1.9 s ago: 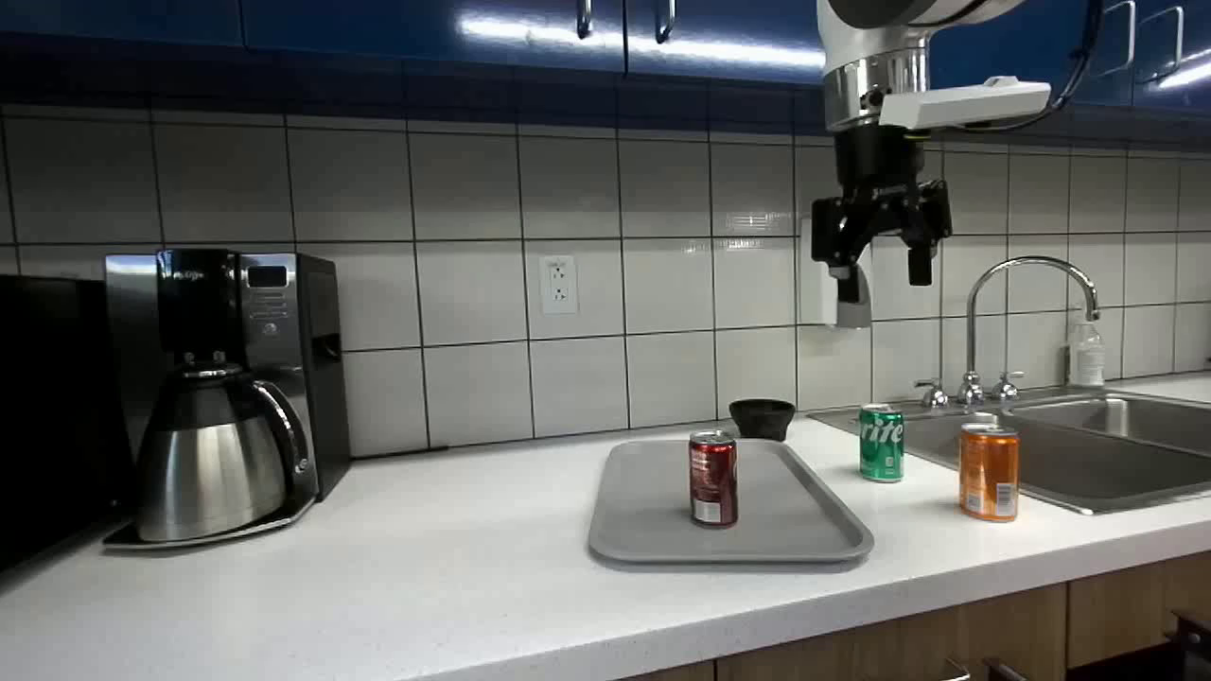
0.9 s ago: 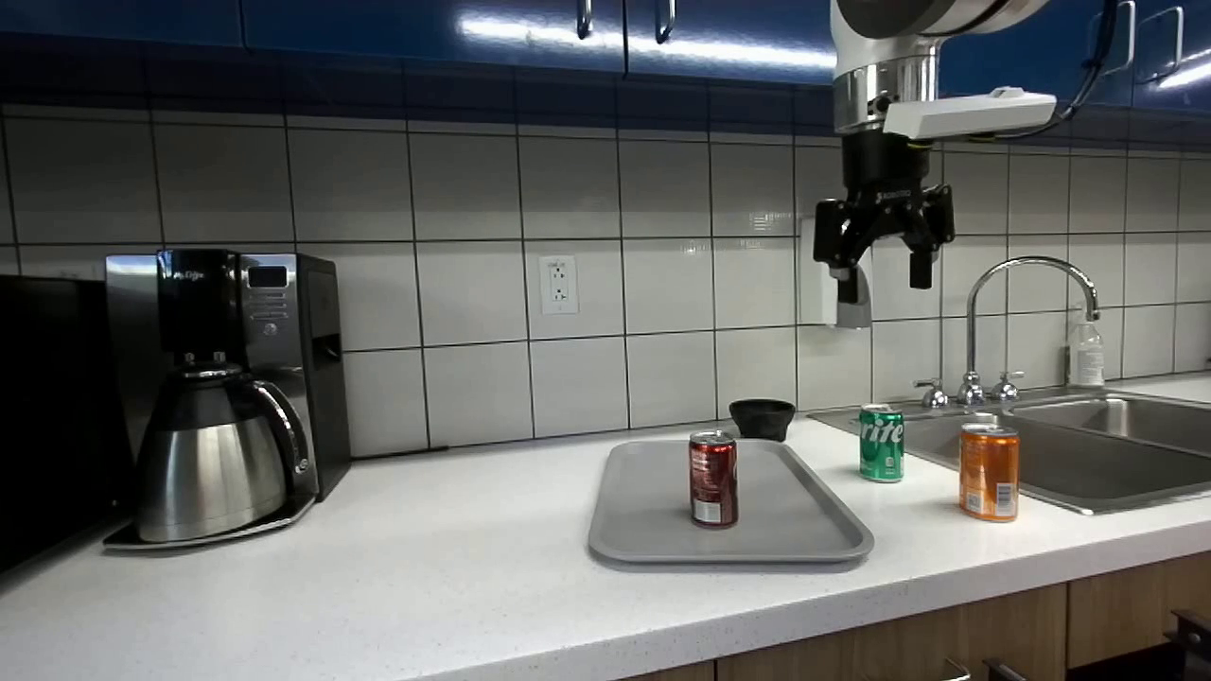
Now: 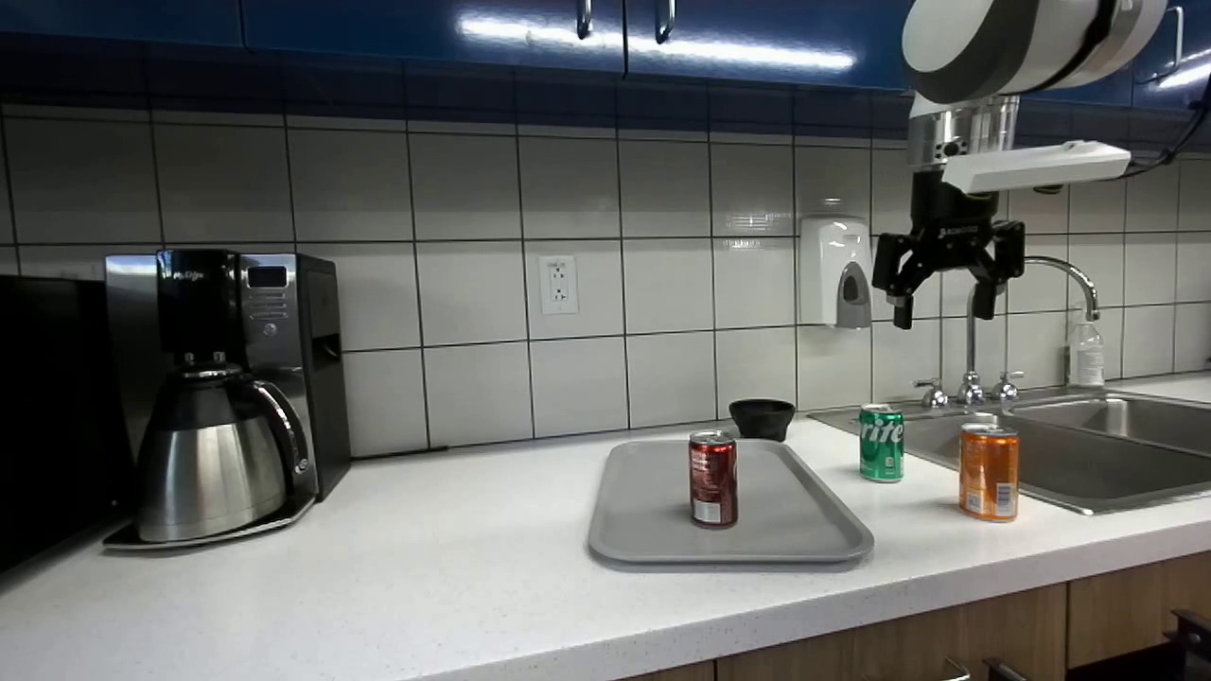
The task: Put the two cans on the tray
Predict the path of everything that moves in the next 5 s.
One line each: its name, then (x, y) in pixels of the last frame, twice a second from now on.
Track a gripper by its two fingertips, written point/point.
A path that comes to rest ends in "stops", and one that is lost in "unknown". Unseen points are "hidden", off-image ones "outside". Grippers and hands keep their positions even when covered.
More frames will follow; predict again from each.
orange soda can: (988, 473) (988, 473) (988, 473) (988, 473) (988, 473) (988, 473) (988, 473) (988, 473) (991, 472) (977, 463) (936, 437)
gripper: (977, 316)/(906, 327) (1025, 338)/(950, 351) (1036, 372)/(961, 384) (1020, 412)/(947, 423) (1021, 421)/(947, 430) (1047, 429)/(971, 438) (1048, 462)/(971, 474) (1040, 463)/(964, 473) (1020, 470)/(968, 478) (1010, 468)/(960, 475) (962, 436)/(915, 444)

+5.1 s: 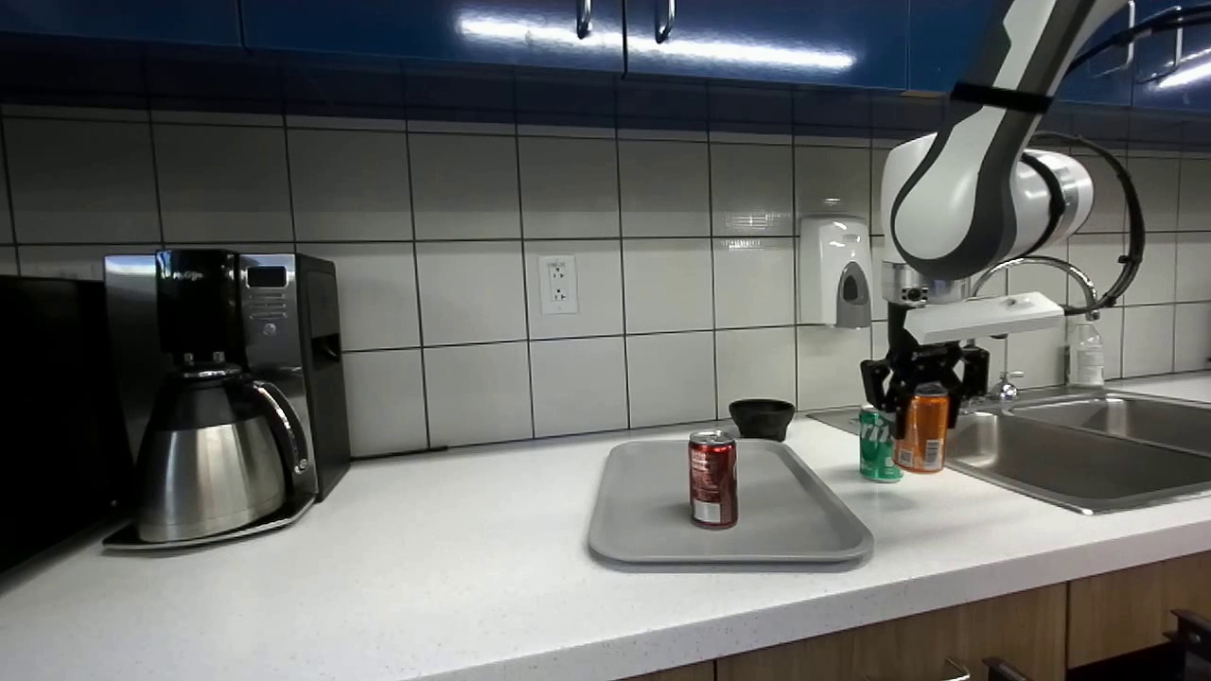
orange soda can: (921, 428) (856, 418) (808, 424) (789, 444) (770, 463) stops
gripper: (945, 428)/(900, 436) (877, 417)/(835, 425) (827, 423)/(788, 432) (802, 451)/(764, 461) (792, 456)/(748, 468) (792, 437)/(738, 450) (789, 410)/(735, 420) (813, 377)/(757, 385) (862, 361)/(803, 367) (907, 355)/(846, 360) (929, 369)/(867, 374)

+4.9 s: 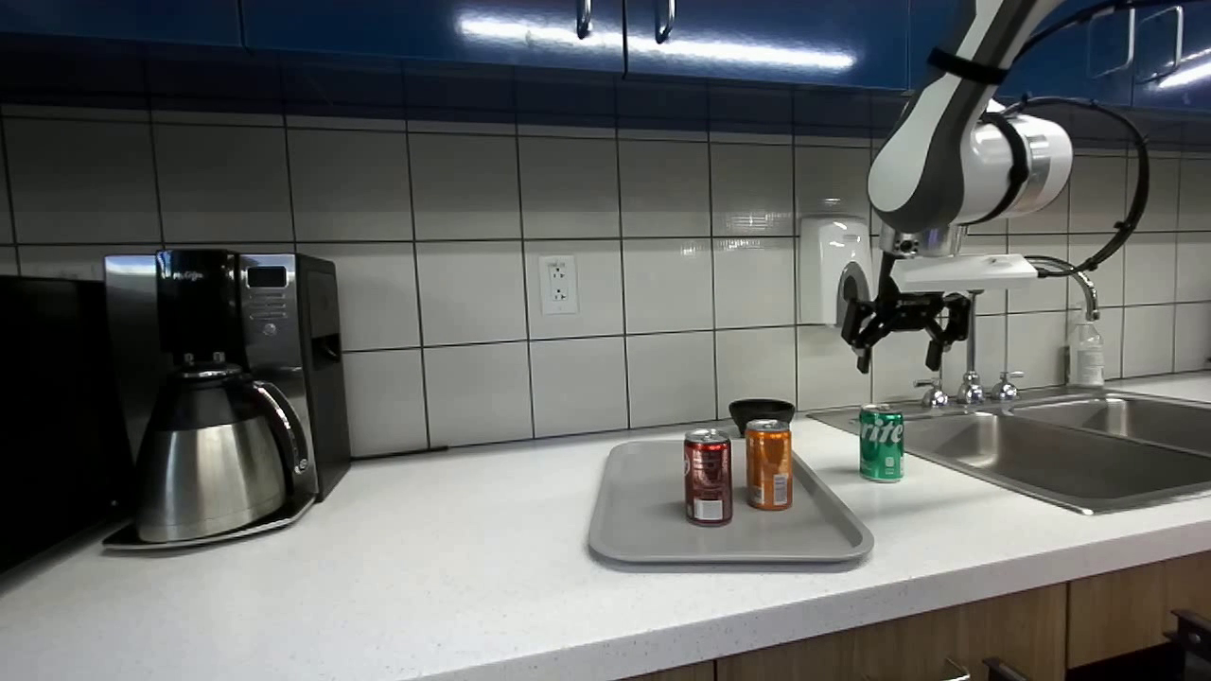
green Sprite can: (882, 443) (882, 443) (882, 443) (882, 443) (882, 443) (884, 441) (880, 434) (851, 411) (812, 402) (779, 409) (752, 425)
gripper: (928, 367)/(866, 371) (930, 386)/(868, 390) (927, 400)/(867, 404) (923, 417)/(864, 423) (916, 427)/(863, 432) (907, 433)/(869, 437) (898, 425)/(862, 429) (870, 401)/(834, 405) (828, 393)/(793, 397) (790, 394)/(757, 399) (760, 412)/(728, 417)

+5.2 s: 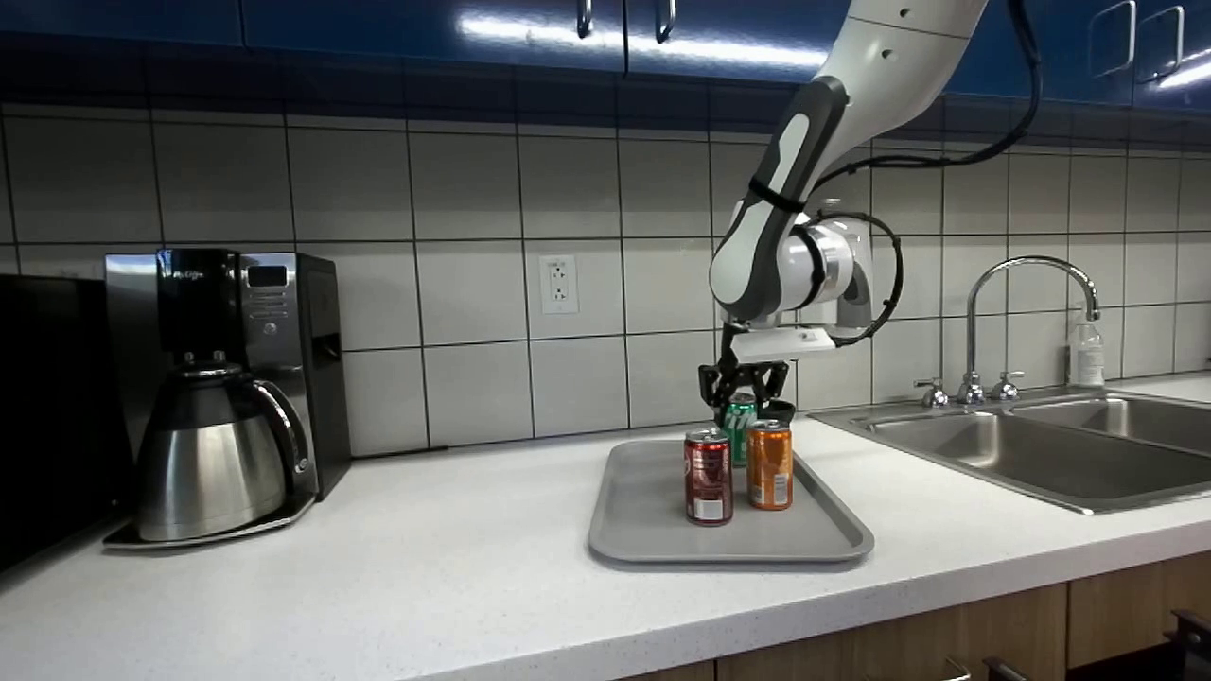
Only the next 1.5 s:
gripper: (753, 419)/(722, 425) (747, 417)/(712, 424) (751, 409)/(706, 417) (746, 392)/(701, 400)

